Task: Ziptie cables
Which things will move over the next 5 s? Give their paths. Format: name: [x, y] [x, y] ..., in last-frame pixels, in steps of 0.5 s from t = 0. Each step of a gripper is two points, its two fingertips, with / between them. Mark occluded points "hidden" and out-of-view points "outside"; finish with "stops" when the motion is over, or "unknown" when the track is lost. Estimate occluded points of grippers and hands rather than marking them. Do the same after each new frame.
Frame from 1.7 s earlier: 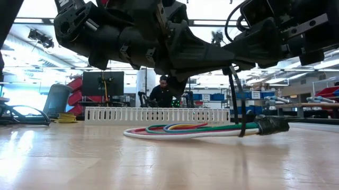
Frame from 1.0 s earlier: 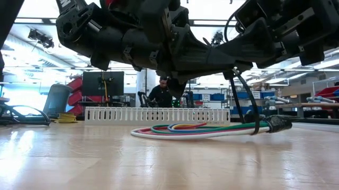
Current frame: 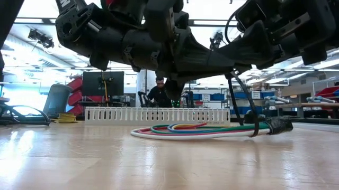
multicolored cable bundle with taped end: [213, 129] [213, 130] [213, 131] [213, 131] [213, 131] [212, 130] [211, 130] [211, 129] [210, 129] [210, 129] [205, 125]
black zip tie: [243, 99] [242, 99] [242, 99] [242, 99] [242, 99] [242, 98] [242, 97] [241, 96] [240, 96] [239, 96] [235, 88]
robot's left gripper: [232, 64]/[232, 63] [232, 63]/[232, 62] [230, 68]/[230, 68] [230, 68]/[230, 68] [230, 66]/[230, 66] [231, 66]/[231, 66] [232, 64]/[232, 63] [232, 64]/[232, 64] [232, 64]/[236, 54] [225, 69]/[231, 59] [215, 58]/[222, 46]
robot's right gripper: [210, 62]/[210, 62] [202, 42]/[202, 42] [217, 60]/[217, 60] [221, 50]/[218, 53] [213, 56]/[209, 61] [211, 60]/[211, 60] [210, 58]/[210, 58] [208, 57]/[208, 57] [209, 57]/[209, 57] [208, 57]/[208, 57] [202, 48]/[202, 48]

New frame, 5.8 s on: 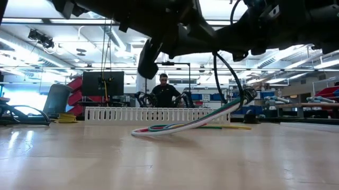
multicolored cable bundle with taped end: [199, 117] [206, 131] [206, 131] [206, 131] [206, 131] [222, 129] stops
black zip tie: [228, 77] [246, 99] [247, 101] [247, 101] [247, 101] [245, 96] [231, 101] [228, 104] stops
robot's left gripper: [220, 47]/[222, 45] [216, 52]/[217, 51] [211, 61]/[212, 60] [195, 115]/[196, 114] [184, 128]/[186, 127] [160, 140]/[160, 140] [175, 127]/[175, 127] [176, 89]/[176, 89] [204, 56]/[204, 56] [205, 56]/[208, 51] [211, 60]/[218, 55]
robot's right gripper: [202, 40]/[202, 40] [201, 44]/[201, 44] [212, 46]/[212, 46] [255, 75]/[255, 75] [244, 119]/[244, 119] [251, 141]/[251, 141] [266, 132]/[266, 132] [252, 99]/[252, 99] [257, 70]/[257, 71] [245, 70]/[243, 73] [231, 68]/[229, 71]

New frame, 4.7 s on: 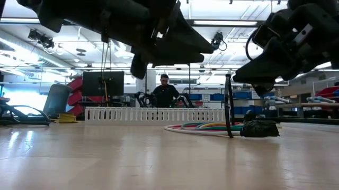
robot's left gripper: [205, 56]/[211, 50] [218, 73]/[224, 71] [219, 64]/[227, 60] [218, 66]/[226, 62] [218, 66]/[226, 62] [218, 66]/[226, 61] [219, 65]/[226, 60] [218, 65]/[226, 61] [218, 65]/[226, 61] [218, 69]/[225, 63] [219, 71]/[227, 64]
robot's right gripper: [236, 74]/[234, 77] [230, 69]/[229, 73] [232, 65]/[230, 68] [225, 73]/[224, 76] [224, 69]/[223, 72] [223, 71]/[222, 75] [214, 65]/[214, 70] [217, 73]/[216, 76] [215, 71]/[215, 71] [215, 71]/[215, 71] [210, 64]/[210, 64]

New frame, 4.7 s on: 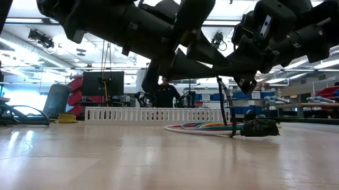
black zip tie: [227, 104] [224, 100] [234, 107] [235, 107] [238, 106] [243, 106] [245, 107] [240, 107] [239, 106] [238, 106] [233, 105]
robot's left gripper: [217, 72]/[226, 64] [218, 74]/[223, 70] [227, 84]/[227, 84] [231, 86]/[231, 86] [237, 78]/[237, 78] [250, 76]/[250, 76] [255, 76]/[255, 76] [262, 77]/[262, 77] [262, 78]/[262, 78] [261, 80]/[261, 80] [257, 87]/[257, 87]
robot's right gripper: [213, 70]/[213, 70] [209, 63]/[209, 63] [210, 63]/[210, 63] [212, 64]/[212, 64] [231, 80]/[231, 80] [248, 65]/[246, 66] [247, 67]/[238, 71] [257, 78]/[247, 81] [263, 76]/[253, 78] [259, 80]/[249, 81] [259, 69]/[250, 72]

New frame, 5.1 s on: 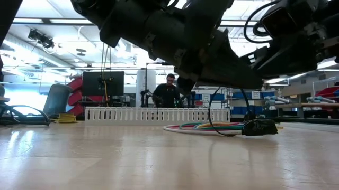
robot's left gripper: [259, 83]/[259, 83] [261, 80]/[261, 80] [260, 80]/[260, 80] [269, 65]/[270, 64] [273, 55]/[283, 41] [237, 56]/[243, 50] [233, 64]/[237, 60] [236, 68]/[238, 67] [239, 69]/[241, 68] [237, 76]/[237, 76] [237, 81]/[237, 81]
robot's right gripper: [258, 72]/[249, 74] [244, 65]/[238, 68] [244, 67]/[243, 67] [244, 70]/[244, 70] [244, 70]/[244, 70] [244, 69]/[244, 69] [243, 66]/[243, 66] [243, 65]/[243, 65] [243, 65]/[243, 65] [241, 63]/[241, 63] [236, 59]/[236, 59]

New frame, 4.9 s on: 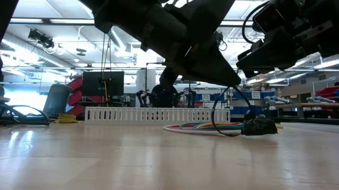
multicolored cable bundle with taped end: [222, 128] [222, 128] [220, 128] [219, 127] [219, 127] [219, 127] [220, 128] [225, 128] [229, 129] stops
black zip tie: [232, 107] [236, 105] [230, 105] [231, 100] [231, 95] [232, 89] [235, 85] [237, 85] [239, 84] [235, 79] [233, 76]
robot's left gripper: [236, 82]/[236, 82] [231, 89]/[231, 89] [218, 110]/[218, 110] [225, 123]/[225, 123] [225, 123]/[225, 123] [224, 124]/[224, 124] [224, 124]/[224, 124] [235, 113]/[236, 112] [238, 105]/[249, 101] [238, 104]/[248, 100] [236, 89]/[245, 84]
robot's right gripper: [238, 63]/[238, 63] [234, 47]/[234, 47] [234, 50]/[234, 50] [233, 39]/[233, 39] [239, 24]/[238, 24] [246, 13]/[246, 13] outside [255, 1]/[255, 1] [257, 19]/[256, 19] [270, 61]/[265, 63] [294, 97]/[283, 100]

